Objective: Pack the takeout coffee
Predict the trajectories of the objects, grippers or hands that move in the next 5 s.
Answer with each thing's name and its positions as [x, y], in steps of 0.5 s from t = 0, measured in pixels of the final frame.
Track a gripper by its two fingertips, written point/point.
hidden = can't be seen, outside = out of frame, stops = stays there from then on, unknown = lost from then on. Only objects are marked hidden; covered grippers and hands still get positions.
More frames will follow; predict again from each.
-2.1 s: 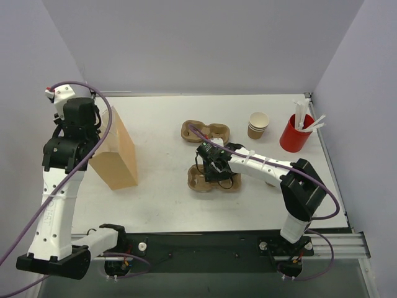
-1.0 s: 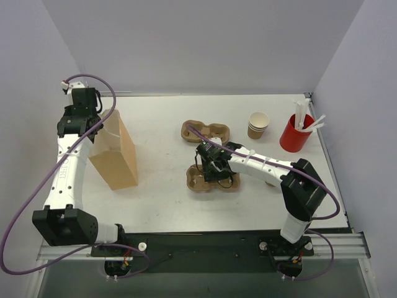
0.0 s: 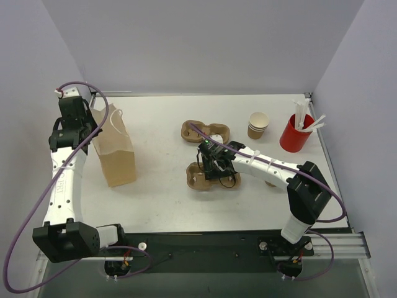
brown paper bag: [114, 148] [134, 145] [151, 147] [156, 150] [160, 153] [162, 154] [157, 152] [152, 149] [142, 142] [139, 140] [139, 140]
cardboard cup carrier: [213, 177] [220, 164] [232, 135] [225, 141] [217, 147] [212, 148] [209, 139] [207, 138] [205, 138] [206, 139] [208, 140]
left gripper: [96, 131]/[99, 129] [123, 130]/[126, 128] [155, 131]/[157, 129] [159, 135]/[162, 133] [164, 139]/[166, 137] [165, 140]/[167, 138] [163, 138]/[165, 136] [155, 132]/[160, 130] [130, 115]/[140, 113] [115, 103]/[124, 99] [113, 99]/[119, 93]
right gripper: [214, 180]/[214, 170] [219, 167]/[220, 158] [228, 141]/[231, 131] [221, 146]/[222, 136] [213, 151]/[214, 142] [208, 151]/[209, 141] [205, 143]/[206, 134] [202, 142]/[204, 132] stops

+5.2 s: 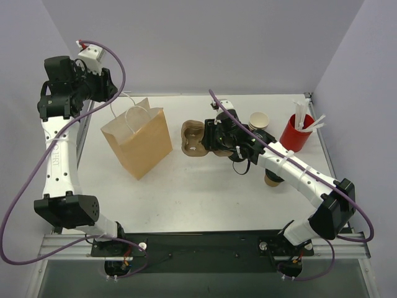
brown paper bag: [138, 140] [138, 140] [139, 140] [142, 142] [152, 148] [161, 154] [159, 153] [159, 154] [167, 158] [172, 157] [177, 154]
cardboard cup carrier: [208, 141] [208, 141] [210, 140] [211, 140] [207, 144] [203, 148] [183, 159] [172, 163] [177, 162] [182, 161] [185, 158]
left gripper: [112, 97]/[117, 90] [113, 99]/[118, 92] [116, 100]/[120, 94] [126, 104]/[128, 101] [144, 118]/[145, 116] [161, 133]/[163, 131] [165, 128]/[167, 126] [166, 130]/[167, 128] stops
right gripper: [203, 145]/[204, 135] [203, 146]/[204, 136] [204, 145]/[206, 135] [205, 145]/[206, 135] [202, 149]/[202, 142] [199, 154]/[199, 148] [178, 162]/[178, 157] [166, 168]/[166, 163] [172, 167]/[173, 162] [180, 165]/[179, 160] [183, 161]/[182, 156]

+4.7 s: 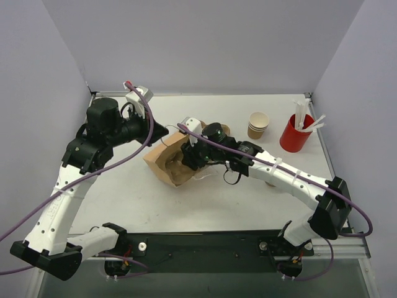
brown paper bag: [175, 157] [178, 151] [181, 146] [181, 146] [180, 148] [176, 153] [180, 161] [177, 158] stops
cardboard cup carrier: [184, 160] [185, 156] [185, 153] [187, 151] [185, 152] [181, 157] [183, 160] [178, 160] [179, 159] [178, 158] [177, 156]
left gripper: [168, 132]/[168, 130] [168, 128]/[168, 127] [167, 126]/[166, 124] [162, 132]/[161, 130] [160, 135]/[160, 133] [162, 135]/[161, 133] [157, 138]/[156, 136] [156, 137]/[155, 136] [156, 131]/[156, 129] [154, 127]/[155, 123] [157, 138]/[162, 131]
right gripper: [183, 164]/[182, 158] [183, 159]/[181, 153] [183, 155]/[179, 149] [186, 153]/[183, 147] [186, 155]/[183, 148] [183, 159]/[179, 153] [182, 161]/[178, 155] [177, 164]/[172, 158] [181, 162]/[175, 156] stops

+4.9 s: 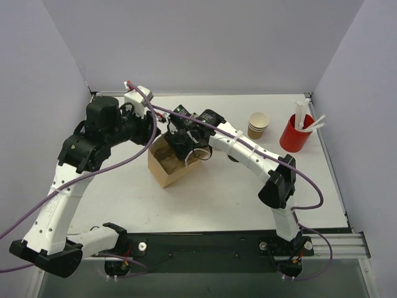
brown paper bag: [176, 158] [179, 157] [182, 155] [183, 153] [183, 153] [182, 151] [183, 152] [189, 156] [194, 163] [197, 165] [197, 166]
cardboard cup carrier: [177, 156] [180, 155] [184, 154] [186, 154] [185, 153] [184, 151] [185, 152] [189, 154] [193, 159] [196, 162] [197, 162]
left gripper: [157, 136]/[161, 130] [159, 141]/[165, 133] [161, 143]/[169, 134] [162, 146]/[170, 136] [160, 143]/[168, 134] [158, 141]/[166, 133] [157, 140]/[163, 132] [160, 141]/[166, 133] [165, 151]/[169, 145] [169, 157]/[171, 152] [170, 160]/[172, 156]
right gripper: [182, 158]/[175, 153] [184, 158]/[178, 153] [187, 157]/[181, 153] [189, 156]/[183, 152] [188, 155]/[182, 151] [187, 153]/[180, 150] [187, 154]/[180, 150] [190, 155]/[184, 152] [195, 162]/[188, 158] [197, 166]/[190, 161] [198, 167]/[190, 161]

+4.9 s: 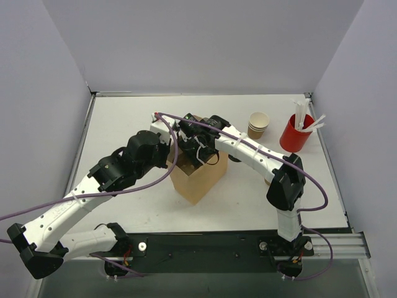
brown paper bag: [197, 166] [197, 166] [196, 165] [194, 164] [193, 162] [193, 160] [193, 155] [193, 154] [192, 155] [194, 161] [197, 163]
left gripper: [170, 160]/[172, 156] [170, 161]/[172, 156] [170, 161]/[172, 156] [170, 161]/[172, 156] [170, 161]/[172, 156] [170, 159]/[173, 155] [171, 154]/[173, 150] [171, 153]/[173, 150] [170, 150]/[172, 146] [168, 154]/[171, 151] [171, 156]/[173, 153]
right gripper: [198, 167]/[190, 161] [198, 167]/[190, 161] [197, 168]/[188, 161] [197, 168]/[184, 160] [197, 168]/[181, 157] [198, 166]/[179, 154] [195, 164]/[179, 149] [193, 163]/[177, 149] [195, 161]/[178, 149] [191, 165]/[175, 146] [191, 158]/[176, 138]

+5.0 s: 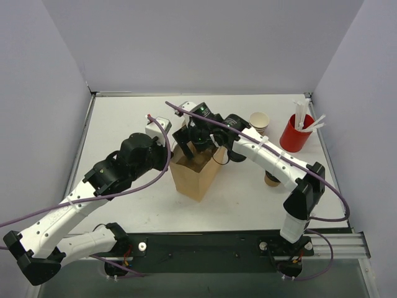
left gripper: [171, 156]/[173, 153] [172, 154]/[174, 151] [174, 154]/[176, 152] [176, 156]/[178, 154] stops
right gripper: [191, 158]/[176, 138] [193, 155]/[177, 133] [188, 149]/[178, 125] [185, 140]/[170, 121] [183, 131]/[163, 116] [178, 115]/[165, 101] [180, 103]/[173, 88] [198, 102]/[192, 87] [214, 122]/[213, 109] [208, 147]/[206, 130] [212, 155]/[209, 140]

